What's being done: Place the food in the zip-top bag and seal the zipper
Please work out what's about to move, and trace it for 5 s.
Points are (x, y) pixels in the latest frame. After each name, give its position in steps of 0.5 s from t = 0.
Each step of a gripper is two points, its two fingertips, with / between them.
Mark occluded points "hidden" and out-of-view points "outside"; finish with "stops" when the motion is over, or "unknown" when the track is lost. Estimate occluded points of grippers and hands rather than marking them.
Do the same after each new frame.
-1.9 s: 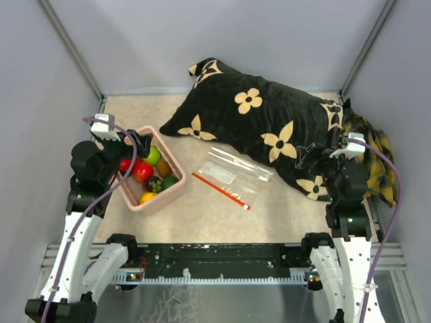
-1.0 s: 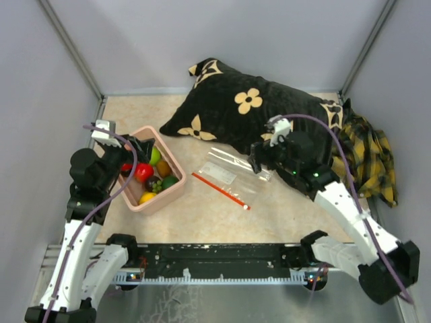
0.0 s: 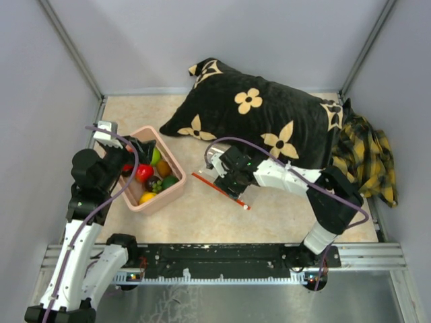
clear zip-top bag with orange zipper: (231, 177) (232, 175) (232, 174) (234, 168) (236, 166) (238, 165) (243, 163) stops
robot's left gripper: (132, 136)/(155, 140) (132, 136)/(155, 140) (134, 138)/(156, 142) (134, 137)/(156, 141) (134, 137)/(156, 141) (136, 137)/(158, 142) (142, 138)/(162, 144) (142, 138)/(162, 144) (142, 138)/(162, 144) (142, 138)/(163, 144) (147, 141)/(166, 146)
robot's right gripper: (230, 197)/(238, 185) (230, 199)/(235, 191) (232, 194)/(232, 193) (236, 182)/(237, 182) (241, 182)/(244, 178) (241, 180)/(242, 179) (246, 168)/(247, 168) (246, 171)/(249, 169) (248, 165)/(250, 164) stops

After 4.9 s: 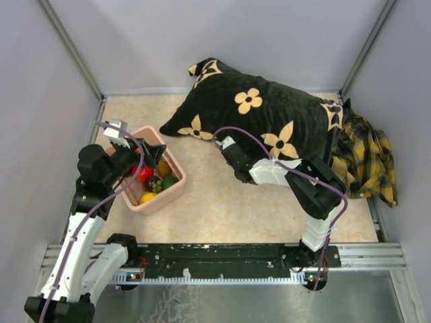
clear zip-top bag with orange zipper: (243, 162) (236, 170) (235, 171) (237, 169) (241, 167) (236, 162) (232, 157) (228, 154) stops
robot's left gripper: (145, 140)/(165, 145) (165, 151)/(181, 154) (162, 150)/(180, 155) (162, 150)/(180, 155) (164, 150)/(181, 156) (170, 152)/(185, 157) (195, 164)/(206, 166) (209, 157)/(218, 159) (213, 151)/(221, 152) (216, 150)/(220, 150) (220, 151)/(222, 152)
robot's right gripper: (250, 164)/(250, 164) (244, 161)/(245, 161) (232, 184)/(242, 174) (231, 182)/(239, 175) (236, 175)/(237, 175) (235, 165)/(235, 165) (232, 156)/(232, 156) (227, 155)/(227, 155) (225, 157)/(226, 157) stops

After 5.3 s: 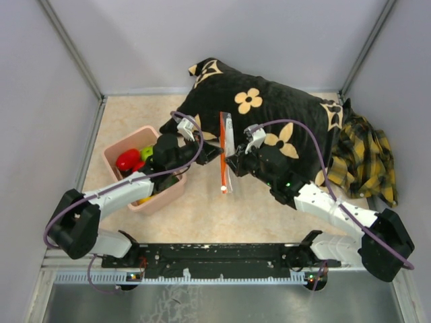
clear zip-top bag with orange zipper: (227, 155) (231, 161) (231, 161) (231, 159) (228, 150) (220, 142) (216, 151) (211, 152) (204, 148) (208, 151) (213, 135)
robot's left gripper: (224, 150)/(224, 150) (225, 155)/(225, 155) (224, 157)/(224, 157) (225, 157)/(225, 157) (211, 152)/(211, 152) (200, 144)/(200, 144) (212, 152)/(214, 153) (209, 152)/(209, 152) (206, 152)/(206, 152) (207, 154)/(207, 154) (200, 138)/(200, 138)
robot's right gripper: (225, 159)/(226, 158) (224, 159)/(229, 158) (225, 160)/(228, 159) (226, 161)/(229, 161) (239, 145)/(239, 145) (239, 134)/(240, 134) (217, 150)/(217, 150) (218, 153)/(218, 153) (215, 155)/(222, 151) (220, 154)/(221, 153) (250, 125)/(250, 124)

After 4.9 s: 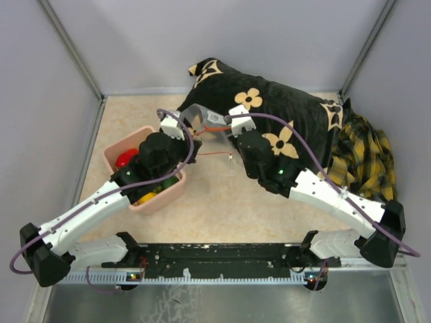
clear zip-top bag with orange zipper: (212, 135) (220, 135) (219, 126) (225, 151) (227, 159) (226, 159) (223, 160) (224, 159) (229, 158) stops
robot's left gripper: (200, 142)/(200, 142) (207, 144)/(207, 144) (203, 128)/(203, 128) (207, 156)/(207, 156) (208, 157)/(213, 158) (198, 150)/(210, 150) (197, 153)/(199, 153) (195, 149)/(204, 149) (180, 142)/(197, 143) (135, 148)/(158, 146) (119, 154)/(142, 156)
robot's right gripper: (246, 129)/(247, 129) (252, 127)/(253, 127) (247, 116)/(247, 115) (249, 151)/(250, 150) (238, 157)/(239, 157) (234, 158)/(235, 157) (235, 155)/(235, 155) (237, 154)/(238, 154) (239, 153)/(240, 153) (237, 153)/(237, 153) (233, 153)/(234, 153)

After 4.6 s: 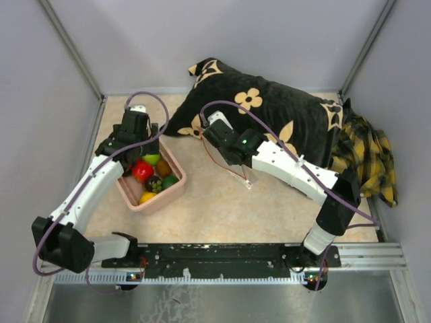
clear zip-top bag with orange zipper: (229, 159) (228, 160) (227, 161) (227, 163) (227, 163) (226, 163) (225, 162) (225, 162) (224, 159) (221, 152) (218, 152)
red and yellow mango: (129, 159) (131, 160) (133, 161) (135, 157) (148, 150) (170, 146) (186, 143) (197, 139) (202, 141) (202, 150) (201, 152)
robot's left gripper: (128, 147)/(152, 146) (118, 156)/(141, 159) (119, 159)/(140, 161) (125, 159)/(142, 160) (137, 146)/(153, 143) (172, 147)/(180, 143) (196, 145)/(201, 144) (205, 143)/(211, 140) (207, 143)/(215, 140) (203, 158)/(212, 154) (209, 152)/(218, 150)
robot's right gripper: (235, 153)/(236, 153) (233, 153)/(234, 153) (234, 155)/(234, 154) (234, 157)/(235, 156) (235, 157)/(235, 156) (233, 157)/(233, 157) (230, 158)/(231, 158) (230, 156)/(231, 156) (233, 157)/(234, 157) (228, 149)/(228, 149) (226, 153)/(226, 153)

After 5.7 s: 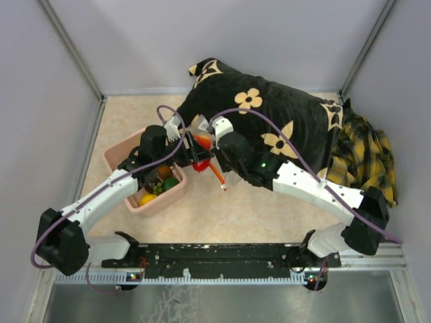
clear zip-top bag with orange zipper: (215, 153) (211, 153) (207, 153) (204, 154) (205, 154) (205, 155) (201, 157) (198, 166) (197, 165) (199, 162) (199, 160)
red and yellow mango: (201, 153) (199, 148) (193, 146) (189, 144) (191, 145) (192, 148) (191, 160) (186, 161) (186, 161) (183, 163) (181, 165)
robot's left gripper: (204, 158)/(213, 155) (205, 153)/(213, 148) (194, 152)/(204, 146) (180, 151)/(194, 148) (189, 151)/(201, 147) (192, 151)/(204, 146) (191, 153)/(204, 146) (181, 150)/(192, 143) (184, 152)/(195, 144) (183, 160)/(195, 154) (173, 148)/(181, 141)
robot's right gripper: (220, 156)/(220, 156) (215, 161)/(216, 160) (210, 163)/(211, 162) (209, 160)/(209, 160) (207, 162)/(207, 161) (205, 163)/(206, 162) (203, 164)/(203, 164) (196, 174)/(196, 174) (195, 172)/(196, 172) (198, 166)/(198, 166) (197, 167)/(197, 166)

